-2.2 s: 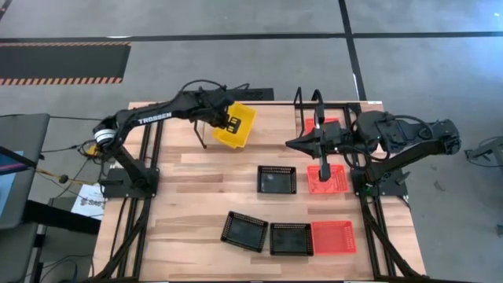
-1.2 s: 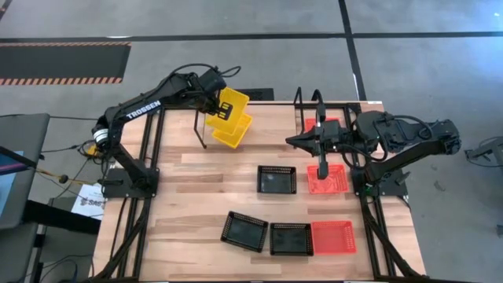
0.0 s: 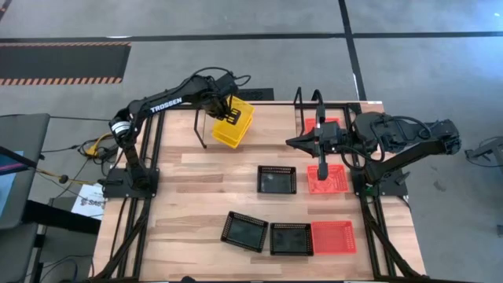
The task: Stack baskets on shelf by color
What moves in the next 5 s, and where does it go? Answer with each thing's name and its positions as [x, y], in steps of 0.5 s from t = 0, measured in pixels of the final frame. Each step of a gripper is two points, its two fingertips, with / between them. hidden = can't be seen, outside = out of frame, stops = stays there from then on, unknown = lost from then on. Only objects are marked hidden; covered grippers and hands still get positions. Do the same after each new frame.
yellow plastic basket: [233, 119] [234, 122] [235, 122] [233, 126] [232, 131] [231, 132] [231, 131] stops
robot's left gripper: [222, 116]/[222, 116] [223, 119]/[223, 119] [221, 120]/[221, 120] [221, 122]/[221, 122] [221, 126]/[221, 126] [220, 126]/[220, 126] [219, 123]/[224, 127] [222, 107]/[229, 114] [223, 108]/[229, 118] [213, 131]/[219, 143] [212, 149]/[216, 163]
robot's right gripper: [287, 142]/[287, 141] [287, 142]/[287, 141] [287, 142]/[287, 141] [287, 142]/[287, 141] [287, 142]/[287, 142] [286, 139]/[286, 138] [286, 139]/[286, 138] [287, 143]/[287, 142] [275, 146]/[275, 145] [249, 161]/[249, 161] [246, 160]/[246, 160]

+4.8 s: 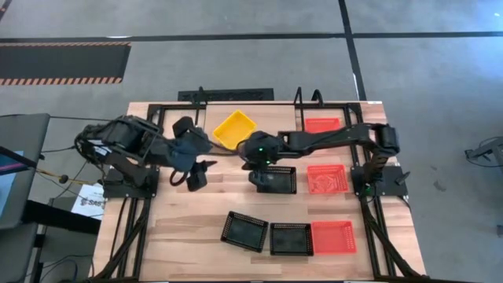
yellow plastic basket: [234, 130] [235, 130] [234, 130] [232, 129] [232, 128] [232, 127] [229, 125] stops
yellow plastic basket: [234, 131] [235, 131] [234, 131] [232, 129] [232, 128] [232, 128] [229, 126] stops
robot's right gripper: [242, 169]/[242, 169] [249, 143]/[249, 143] [247, 139]/[247, 139] [248, 126]/[248, 126] [248, 117]/[248, 117] [246, 142]/[246, 142] [244, 131]/[244, 131] [243, 119]/[243, 119] [244, 127]/[244, 127] [245, 117]/[245, 117] [241, 118]/[241, 118]

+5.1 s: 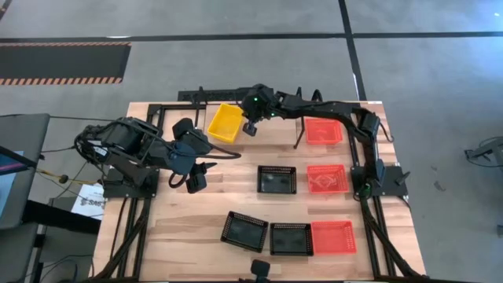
robot's left gripper: [212, 150]/[216, 163] [212, 149]/[216, 163] [212, 147]/[216, 161] [212, 147]/[216, 161] [212, 148]/[216, 161] [212, 148]/[216, 161] [212, 148]/[216, 161] [212, 143]/[216, 157] [213, 138]/[217, 151] [213, 129]/[218, 142] [229, 140]/[232, 153]
robot's right gripper: [241, 115]/[241, 115] [241, 141]/[241, 141] [224, 148]/[224, 148] [221, 153]/[221, 153] [221, 154]/[221, 154] [226, 142]/[226, 142] [233, 143]/[233, 143] [258, 148]/[258, 148] [316, 143]/[316, 143] [331, 134]/[332, 133] [326, 140]/[326, 139]

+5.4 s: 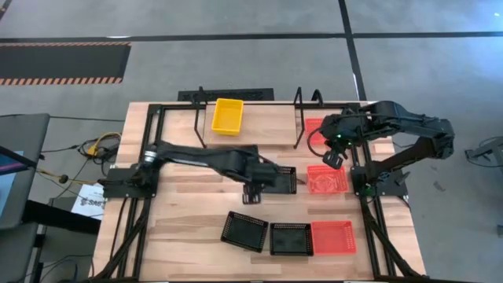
black plastic basket: [277, 179] [277, 179] [277, 179] [277, 179] [277, 180] [277, 183] [281, 166] [275, 130] [272, 127] [271, 131] [271, 132]
robot's left gripper: [256, 170]/[257, 181] [264, 172]/[263, 180] [278, 161]/[279, 168] [270, 160]/[270, 168] [269, 166]/[269, 173] [269, 173]/[269, 174] [270, 162]/[270, 162] [261, 122]/[261, 122] [258, 123]/[258, 123] [258, 132]/[258, 132] [258, 131]/[258, 131]
robot's right gripper: [326, 145]/[326, 144] [326, 147]/[326, 146] [327, 150]/[327, 149] [330, 155]/[330, 155] [331, 162]/[331, 161] [333, 167]/[333, 166] stops

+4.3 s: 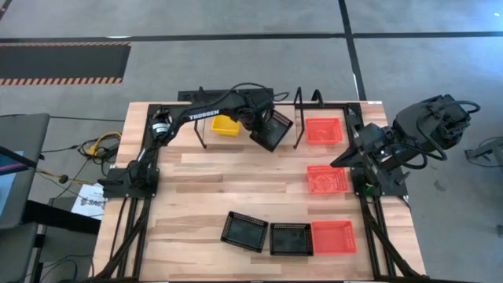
robot's left gripper: [258, 129]/[258, 129] [258, 132]/[258, 132] [258, 127]/[261, 130] [252, 120]/[257, 124] [228, 120]/[233, 127] [223, 136]/[227, 144] [224, 140]/[227, 149] [224, 141]/[227, 149] [224, 141]/[227, 149] [224, 142]/[227, 151] [233, 155]/[235, 163]
robot's right gripper: [333, 167]/[332, 166] [331, 169]/[330, 167] [331, 168]/[330, 167] [328, 163]/[328, 163] [306, 157]/[306, 157] [277, 169]/[277, 169] [279, 160]/[279, 160] [281, 142]/[281, 142] [276, 133]/[276, 133] [278, 126]/[278, 126] [287, 114]/[287, 114]

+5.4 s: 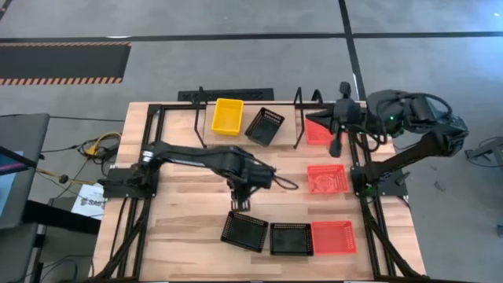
black plastic basket: [244, 231] [244, 231] [244, 231] [245, 228] [245, 219] [251, 197] [270, 144] [276, 117] [269, 116] [263, 119] [264, 119]
robot's left gripper: [242, 185]/[243, 192] [244, 203]/[244, 210] [248, 209]/[247, 216] [250, 211]/[248, 218] [249, 212]/[248, 215] [251, 189]/[251, 189] [262, 114]/[262, 114] [266, 112]/[266, 112] [259, 111]/[259, 111] [253, 113]/[253, 113] [254, 114]/[254, 114]
robot's right gripper: [306, 118]/[306, 118] [305, 128]/[305, 128] [305, 128]/[305, 128] [305, 128]/[305, 128] [305, 128]/[305, 127] [305, 128]/[305, 127] [308, 117]/[308, 116] [336, 81]/[336, 81] [336, 88]/[336, 88] stops

